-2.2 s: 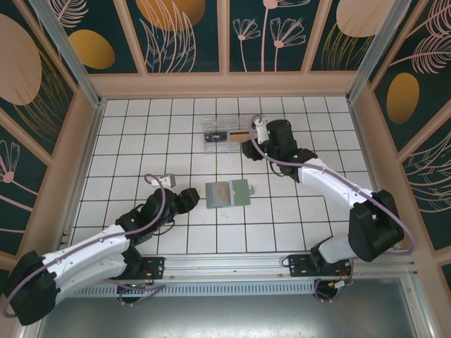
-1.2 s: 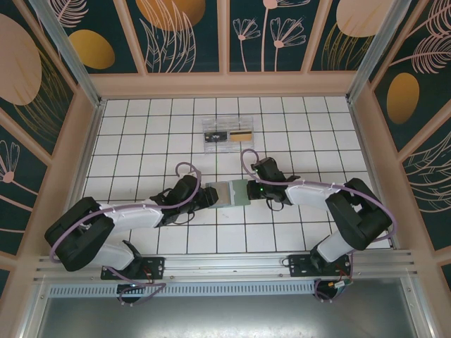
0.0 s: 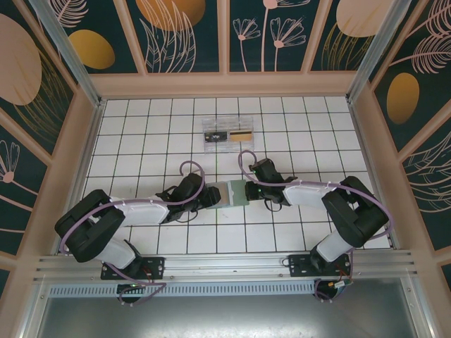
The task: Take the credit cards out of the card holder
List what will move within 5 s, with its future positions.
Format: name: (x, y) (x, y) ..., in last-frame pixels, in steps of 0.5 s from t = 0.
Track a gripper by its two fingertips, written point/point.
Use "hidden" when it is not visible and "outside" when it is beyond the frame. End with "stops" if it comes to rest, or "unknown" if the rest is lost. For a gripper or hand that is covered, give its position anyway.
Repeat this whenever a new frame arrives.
robot's left gripper: (210, 197)/(218, 194) (214, 196)/(222, 193) (210, 195)/(219, 193) (209, 196)/(218, 194) (212, 196)/(222, 193) (212, 195)/(228, 191) (214, 194)/(229, 190) (210, 190)/(215, 189) (212, 193)/(212, 193) stops
robot's right gripper: (248, 190)/(249, 190) (247, 190)/(248, 190) (246, 190)/(248, 190) (246, 189)/(247, 189) (246, 189)/(247, 189) (246, 189)/(247, 189) (245, 189)/(247, 189) (243, 182)/(244, 182) (228, 192)/(230, 192) (223, 192)/(227, 193) (223, 192)/(226, 193)

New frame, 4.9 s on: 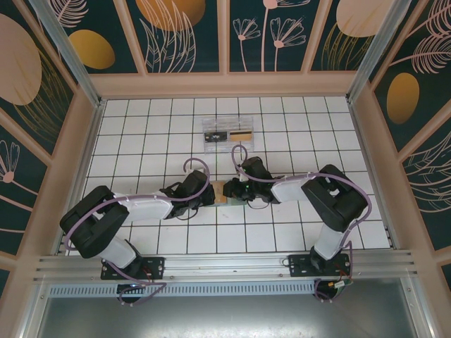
robot's right gripper: (223, 192)/(226, 193) (226, 192)/(226, 193) (229, 192)/(229, 192) (229, 192)/(229, 192) (230, 192)/(231, 192) stops

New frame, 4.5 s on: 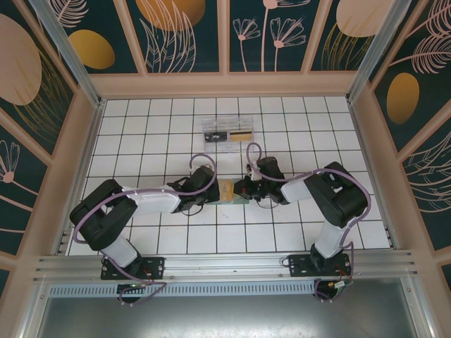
gold credit card: (225, 190) (226, 190) (227, 189) (228, 190) (230, 190) (231, 190) (235, 189) (246, 184) (251, 169) (242, 142) (232, 135)
robot's left gripper: (215, 191)/(216, 191) (215, 191)/(216, 191) (215, 191)/(216, 191) (215, 191)/(216, 191) (215, 191)/(216, 191) (215, 191)/(216, 191) (215, 191)/(216, 191) (215, 191)/(216, 191) (207, 183)/(221, 180) (178, 174)/(197, 167) (166, 180)/(184, 174)
robot's right gripper: (233, 191)/(233, 191) (232, 191)/(232, 191) (234, 189)/(234, 189) (235, 190)/(235, 191) (231, 191)/(232, 191) (234, 189)/(234, 189) (241, 190)/(241, 190) (251, 182)/(251, 182) (258, 171)/(258, 171) (247, 142)/(247, 142) (239, 144)/(239, 144)

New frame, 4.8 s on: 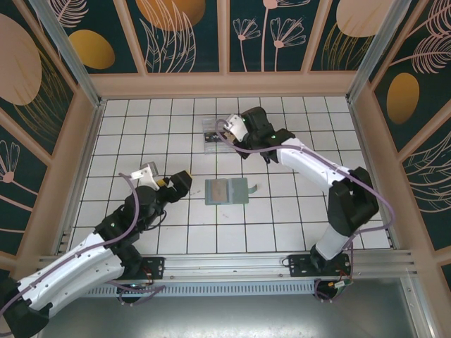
robot's left gripper: (169, 178)/(187, 172) (165, 181)/(183, 175) (164, 184)/(183, 178) (163, 185)/(182, 179) (162, 185)/(181, 179) (162, 185)/(181, 179) (162, 186)/(182, 180) (164, 187)/(184, 181) (185, 195)/(202, 190) (205, 194)/(217, 190) (210, 194)/(222, 190)
robot's right gripper: (237, 141)/(238, 140) (239, 144)/(239, 143) (241, 138)/(241, 138) (242, 139)/(242, 139) (241, 138)/(241, 135) (242, 135)/(242, 132) (241, 131)/(242, 125) (241, 130)/(243, 124) (247, 150)/(253, 148) (247, 194)/(249, 194) (245, 195)/(247, 195)

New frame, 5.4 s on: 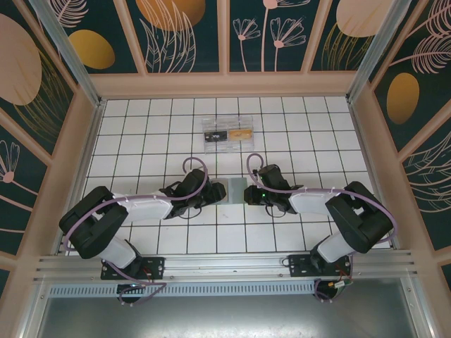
robot's left gripper: (212, 195)/(223, 191) (216, 194)/(227, 190) (214, 191)/(225, 188) (209, 191)/(221, 188) (207, 191)/(219, 188) (206, 192)/(218, 189) (207, 193)/(218, 190) (210, 192)/(225, 189) (210, 191)/(230, 187) (207, 189)/(228, 185) (210, 186)/(219, 184)
robot's right gripper: (245, 195)/(247, 195) (244, 195)/(246, 195) (243, 195)/(245, 195) (242, 195)/(243, 196) (241, 195)/(243, 195) (241, 195)/(243, 195) (241, 195)/(243, 195) (241, 195)/(242, 195) (240, 195)/(242, 195) (242, 195)/(245, 195) (236, 185)/(240, 186)

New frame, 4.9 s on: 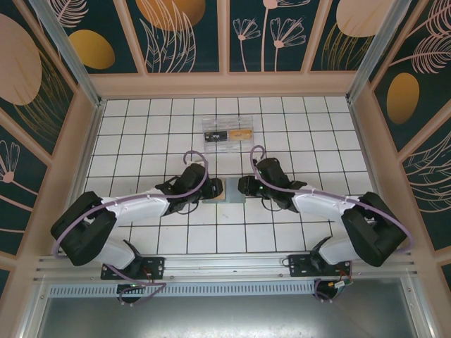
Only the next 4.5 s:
gold credit card: (217, 189) (217, 189) (218, 189) (221, 188) (221, 188) (221, 188) (222, 188) (224, 187) (229, 189) (239, 187)
robot's right gripper: (239, 184)/(244, 184) (228, 185)/(232, 186) (227, 185)/(231, 186) (227, 186)/(231, 188) (226, 188)/(229, 190) (225, 189)/(229, 190) (227, 189)/(227, 190) (230, 189)/(230, 189) (236, 191)/(236, 191) (245, 192)/(245, 192)

